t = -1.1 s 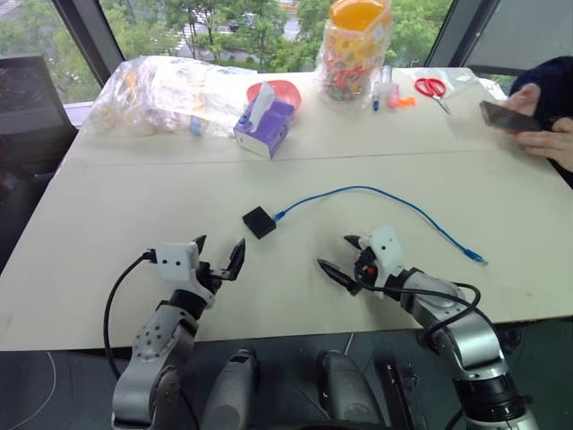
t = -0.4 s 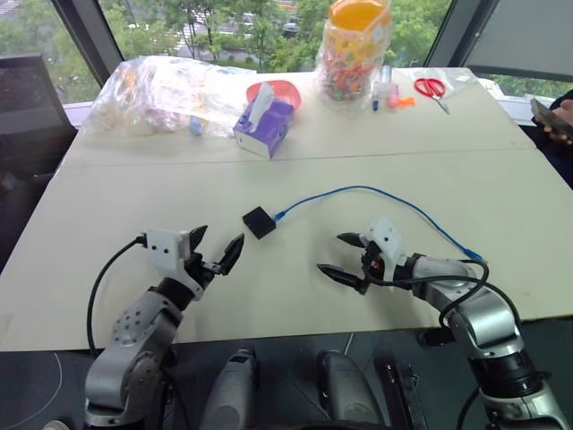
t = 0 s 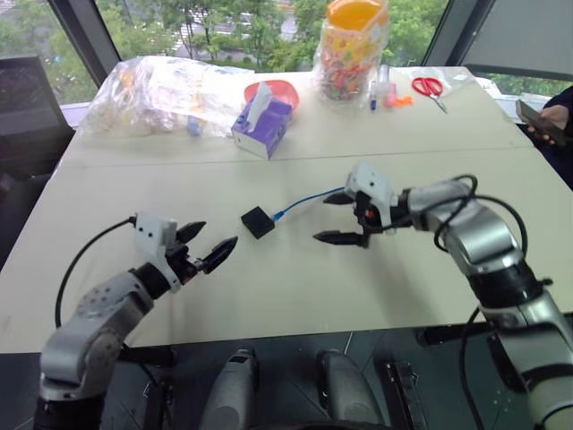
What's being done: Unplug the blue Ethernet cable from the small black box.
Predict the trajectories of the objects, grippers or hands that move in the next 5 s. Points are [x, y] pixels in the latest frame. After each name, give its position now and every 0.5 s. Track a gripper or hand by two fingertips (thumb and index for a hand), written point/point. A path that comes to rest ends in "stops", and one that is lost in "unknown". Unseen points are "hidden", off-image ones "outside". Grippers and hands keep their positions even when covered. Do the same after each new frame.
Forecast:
small black box: [258, 222] [251, 224] [244, 225] [252, 210] [265, 191] [269, 175] [267, 176] [265, 176] [261, 183] [257, 192] [254, 199]
blue Ethernet cable: [384, 193] [376, 191] [367, 190] [373, 189] [382, 188] [383, 187] [381, 192] [380, 197] [379, 202] [379, 208] [379, 213]
dark smartphone: [540, 122] [529, 117] [517, 114] [518, 115] [521, 117] [524, 119] stops
left gripper: [206, 222]/[238, 236] [192, 211]/[224, 228] [172, 225]/[209, 240] [181, 211]/[216, 224] [196, 193]/[227, 204] [225, 180]/[248, 191] [243, 176]/[258, 186] [261, 173]/[269, 181] [262, 179]/[267, 189] [258, 185]/[262, 199] [255, 192]/[258, 207]
right gripper: [323, 201]/[312, 236] [271, 192]/[278, 228] [256, 199]/[273, 228] [267, 194]/[277, 212] [282, 185]/[284, 193] [289, 170]/[289, 176] [288, 170]/[287, 176] [286, 170]/[285, 176] [284, 177]/[283, 188] [281, 186]/[281, 203] [278, 195]/[279, 217]
human hand on the left: [541, 113]/[529, 129] [528, 106]/[518, 124] [517, 101]/[507, 121] [517, 103]/[507, 121] [520, 106]/[511, 123] [523, 108]/[513, 125] stops

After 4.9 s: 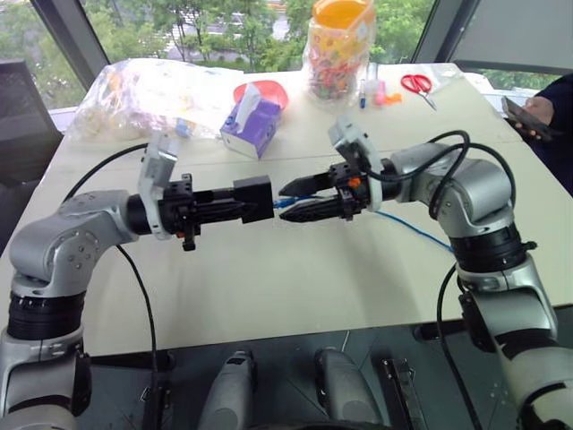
small black box: [253, 199] [257, 202] [257, 208] [257, 211] [258, 211] [261, 212] [261, 209] [257, 195] [259, 174] [275, 179] [271, 192]
blue Ethernet cable: [379, 212] [381, 215] [381, 220] [381, 222] [382, 222] [384, 223] [389, 220] [411, 206] [433, 196] [437, 199] [438, 199]
left gripper: [254, 191]/[258, 207] [257, 194]/[261, 210] [257, 201]/[261, 215] [257, 202]/[261, 218] [258, 203]/[262, 218] [261, 204]/[264, 220] [261, 203]/[264, 217] [258, 191]/[262, 202] [259, 173]/[264, 183] [273, 178]/[279, 186] [258, 192]/[272, 202]
right gripper: [278, 193]/[279, 216] [277, 199]/[278, 222] [281, 211]/[280, 220] [279, 209]/[280, 231] [280, 209]/[280, 233] [282, 213]/[281, 225] [289, 210]/[287, 218] [313, 189]/[312, 195] [344, 174]/[342, 178] [352, 166]/[340, 172] [362, 159]/[336, 173]

